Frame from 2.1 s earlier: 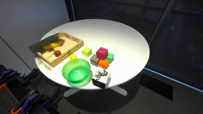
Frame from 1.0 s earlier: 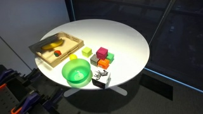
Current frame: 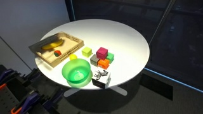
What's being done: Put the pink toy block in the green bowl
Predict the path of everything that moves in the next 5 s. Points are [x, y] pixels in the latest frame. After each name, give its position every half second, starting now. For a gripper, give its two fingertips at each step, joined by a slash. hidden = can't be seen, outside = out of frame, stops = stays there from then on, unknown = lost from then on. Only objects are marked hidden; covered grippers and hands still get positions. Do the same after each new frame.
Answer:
gripper: outside outside outside outside outside outside outside [66, 4]/[54, 0] [78, 19]/[67, 14] [89, 29]/[78, 23] [98, 32]/[86, 26]

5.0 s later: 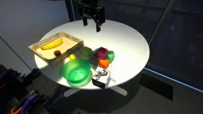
pink toy block: [102, 53] [102, 53] [102, 53] [102, 53] [102, 53] [102, 53] [102, 53] [102, 54] [101, 52] [99, 48] [92, 49]
gripper: [98, 32]/[86, 26] [104, 33]/[93, 28] [107, 44]/[96, 38] [108, 51]/[97, 45] [108, 53]/[96, 47] [109, 53]/[98, 48] [108, 54]/[99, 50] [106, 54]/[100, 51] [105, 52]/[98, 49] [103, 48]/[96, 45] [96, 49]/[89, 46]

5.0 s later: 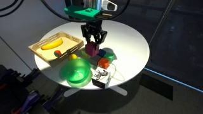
pink toy block: [92, 49] [85, 55] [80, 62] [77, 68] [76, 75] stops
gripper: [96, 49]/[89, 46] [88, 56]/[81, 52] [83, 63]/[76, 59] [81, 68]/[74, 64] [83, 67]/[72, 60] [79, 57]/[69, 51] [75, 44]/[66, 38] [77, 28]/[67, 23] [75, 11]/[65, 7] outside outside

